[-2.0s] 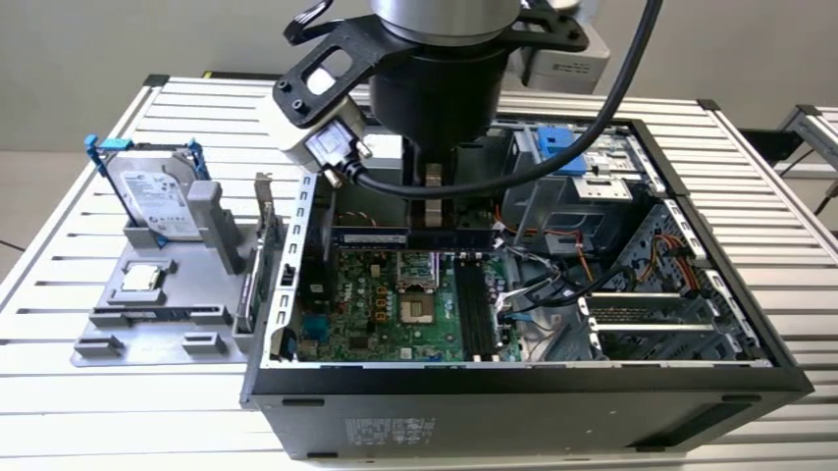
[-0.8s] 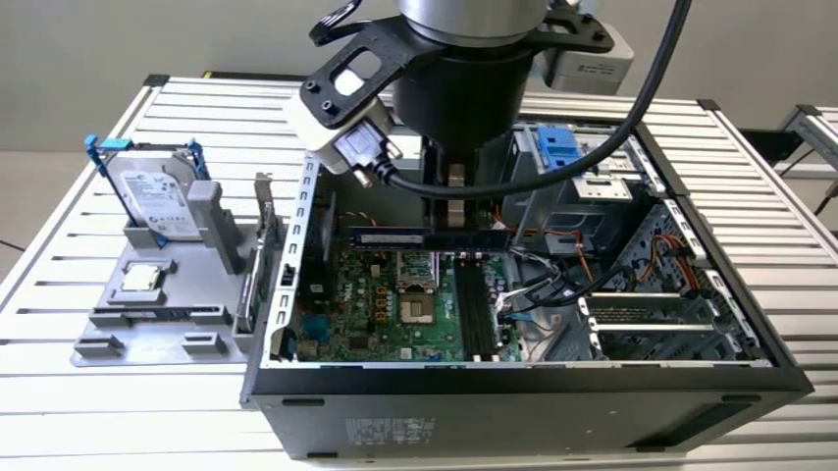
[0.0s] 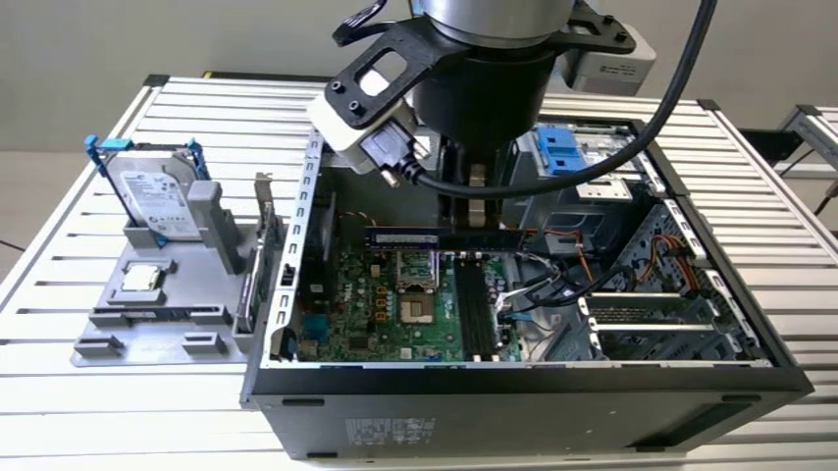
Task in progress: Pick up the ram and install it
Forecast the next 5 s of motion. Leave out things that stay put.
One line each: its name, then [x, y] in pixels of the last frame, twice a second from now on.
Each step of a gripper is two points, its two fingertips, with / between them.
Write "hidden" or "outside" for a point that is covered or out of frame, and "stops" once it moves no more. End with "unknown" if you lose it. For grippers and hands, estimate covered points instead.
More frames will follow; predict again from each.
RAM stick: [445, 238] [459, 238] [470, 238] [482, 238] [493, 238] [504, 238] [514, 238] [524, 237] [533, 236] [542, 235] [547, 233]
gripper: [451, 241]/[451, 241] [462, 241]/[462, 241] [473, 240]/[473, 240] [483, 240]/[483, 240] [494, 240]/[494, 240] [505, 240]/[505, 240] [516, 240]/[516, 240] [527, 240]/[527, 240] [537, 239]/[537, 239] [542, 238]/[542, 238] [546, 236]/[546, 236]

